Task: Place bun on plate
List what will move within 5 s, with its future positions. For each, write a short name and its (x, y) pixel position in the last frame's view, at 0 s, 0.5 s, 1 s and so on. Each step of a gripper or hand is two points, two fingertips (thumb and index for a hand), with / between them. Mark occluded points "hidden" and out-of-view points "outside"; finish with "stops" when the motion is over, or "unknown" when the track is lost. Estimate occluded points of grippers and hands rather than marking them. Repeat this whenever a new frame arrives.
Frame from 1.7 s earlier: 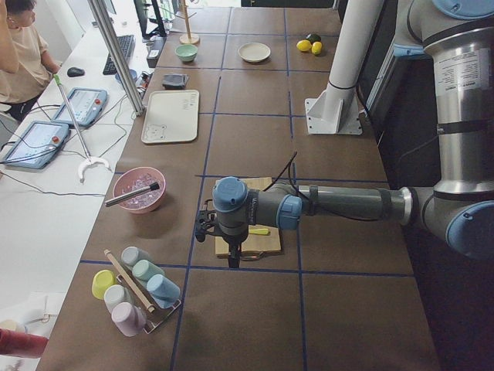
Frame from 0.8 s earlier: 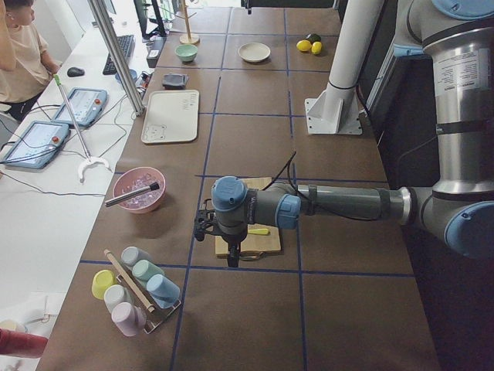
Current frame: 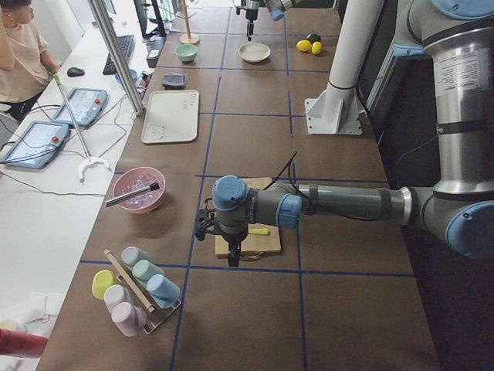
cream round plate: (254, 53) (254, 53) (252, 56) (244, 66) (236, 76) (235, 91) (240, 109) (242, 113) stops
hand on the left: outside outside outside outside outside outside outside outside outside (42, 39)/(49, 36) (35, 31)/(42, 30)
robot's right gripper: (251, 45)/(250, 41) (253, 47)/(253, 45) (253, 46)/(253, 46) (246, 47)/(246, 47) (235, 65)/(235, 65) (234, 88)/(234, 88) (244, 102)/(244, 102) (243, 102)/(244, 101) (228, 79)/(231, 73) (224, 45)/(223, 37) (236, 16)/(233, 10)

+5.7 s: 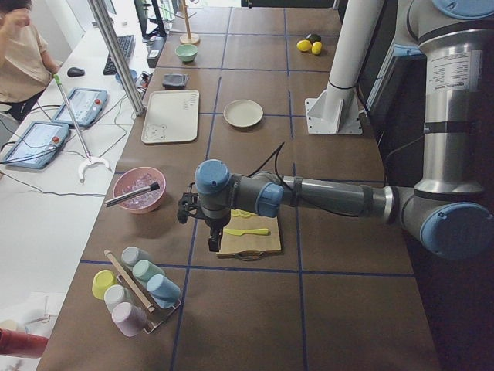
small white bun: hidden hidden (239, 187) (239, 187) (239, 187) (238, 184) (234, 171) (230, 157) (235, 132) (243, 109) (243, 110)
hand on the left: (22, 15)/(29, 18) outside outside outside outside (38, 103)/(40, 108) (36, 106)/(37, 110) (33, 108)/(34, 112) (32, 108)/(33, 112) (33, 106)/(33, 111) (35, 105)/(36, 109)
robot's left gripper: (217, 248)/(222, 222) (210, 218)/(217, 196) (228, 200)/(231, 181) (240, 196)/(242, 178) (245, 197)/(246, 181) (246, 193)/(246, 188) (241, 180)/(242, 177) (237, 147)/(237, 145) (247, 118)/(247, 116) (249, 113)/(249, 111) (249, 117)/(249, 111)

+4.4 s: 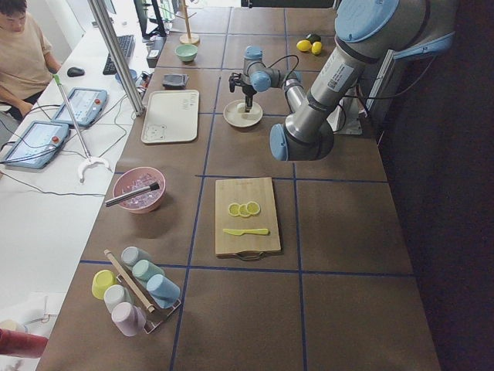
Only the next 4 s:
hand on the left: (32, 107)/(32, 111) (35, 105)/(35, 110) (37, 104)/(38, 108) (30, 82)/(32, 84) (13, 36)/(17, 33) (9, 26)/(13, 22) (9, 28)/(13, 24) stops
robot's left gripper: (249, 113)/(249, 111) (249, 116)/(249, 111) (247, 115)/(247, 104) (235, 127)/(238, 114) (212, 173)/(220, 155) (212, 230)/(218, 205) (219, 256)/(223, 229) (224, 267)/(226, 240) (225, 267)/(227, 240)

